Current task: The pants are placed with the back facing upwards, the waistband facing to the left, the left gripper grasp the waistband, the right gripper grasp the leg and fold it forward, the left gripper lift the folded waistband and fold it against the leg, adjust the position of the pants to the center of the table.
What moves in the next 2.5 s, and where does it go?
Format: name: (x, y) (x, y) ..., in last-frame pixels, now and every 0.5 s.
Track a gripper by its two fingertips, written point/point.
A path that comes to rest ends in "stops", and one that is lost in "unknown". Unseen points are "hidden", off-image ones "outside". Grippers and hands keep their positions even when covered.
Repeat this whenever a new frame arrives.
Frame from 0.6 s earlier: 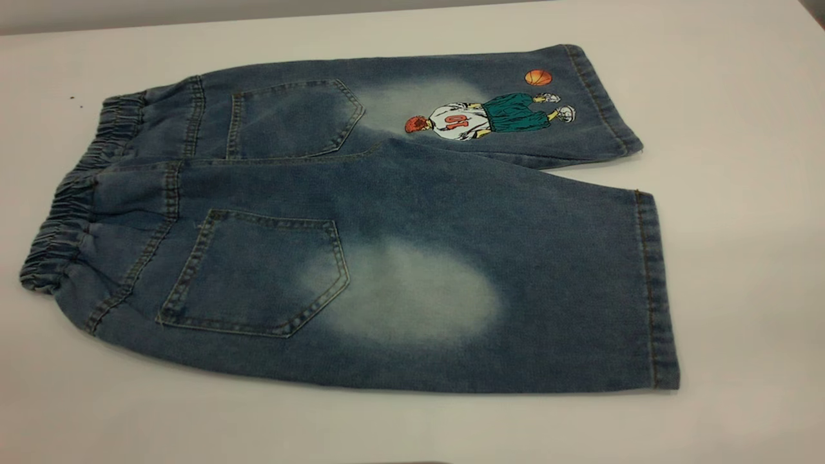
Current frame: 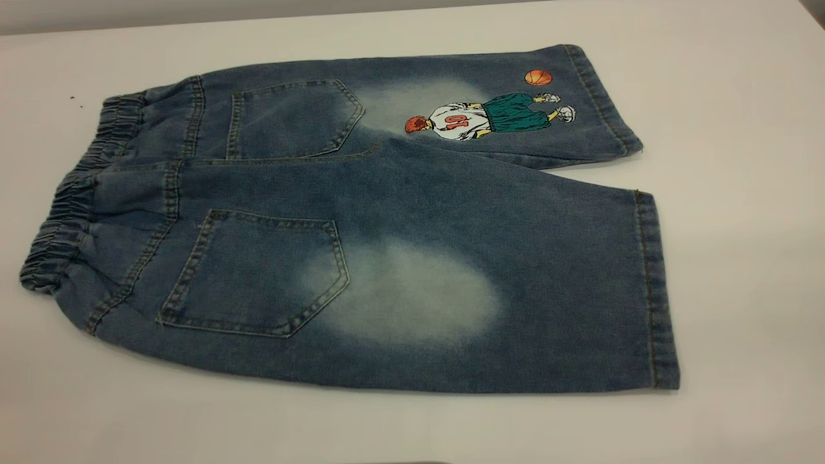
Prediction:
right gripper: outside outside outside outside (786, 126)/(780, 98) (757, 92)/(751, 62)

